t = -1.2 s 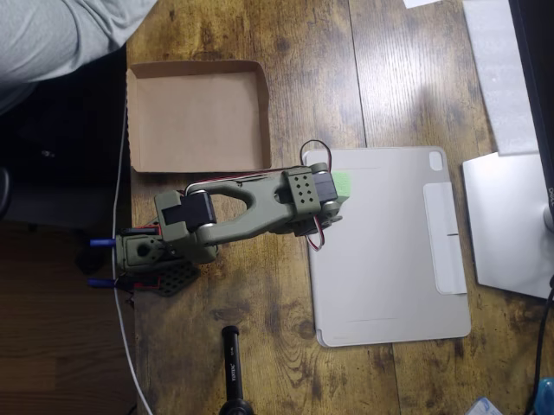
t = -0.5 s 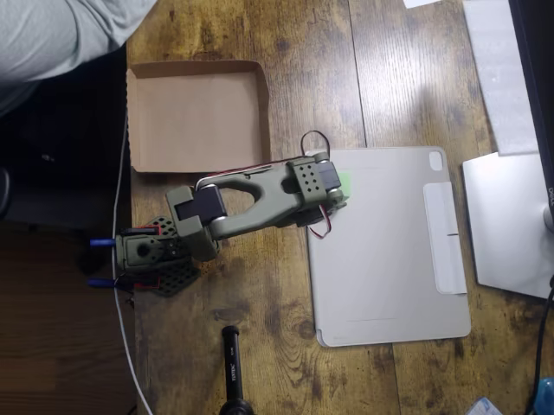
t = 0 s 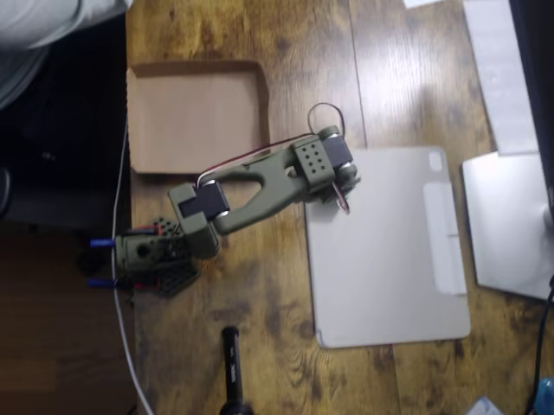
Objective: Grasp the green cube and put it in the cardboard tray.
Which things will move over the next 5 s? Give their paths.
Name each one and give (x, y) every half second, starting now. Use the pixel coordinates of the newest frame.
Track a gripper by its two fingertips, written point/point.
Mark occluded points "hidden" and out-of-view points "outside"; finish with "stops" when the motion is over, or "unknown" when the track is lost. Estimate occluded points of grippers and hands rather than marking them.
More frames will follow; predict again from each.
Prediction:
green cube: hidden (335, 187) (335, 187) (335, 187) (335, 187) (337, 188) (339, 188) (338, 189) (338, 189) (328, 188) (300, 168)
gripper: (288, 204)/(288, 204) (301, 178)/(302, 178) (312, 190)/(322, 189) (321, 190)/(343, 185) (311, 193)/(333, 189) (309, 196)/(332, 191) (310, 202)/(320, 199) (308, 206)/(327, 202) (311, 211)/(324, 208) (314, 209)/(322, 207) (289, 164)/(297, 160)

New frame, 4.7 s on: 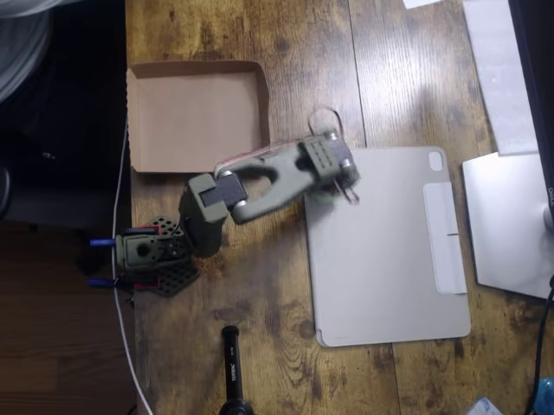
green cube: (322, 187) (285, 155) (248, 124) (248, 126) (247, 126) (234, 138) stops
gripper: (307, 194)/(315, 191) (268, 150)/(275, 145) (237, 143)/(242, 137) (234, 149)/(244, 137) (234, 150)/(247, 133) (235, 156)/(249, 138) (263, 216)/(266, 215) (249, 237)/(249, 237) (244, 236)/(244, 236) stops

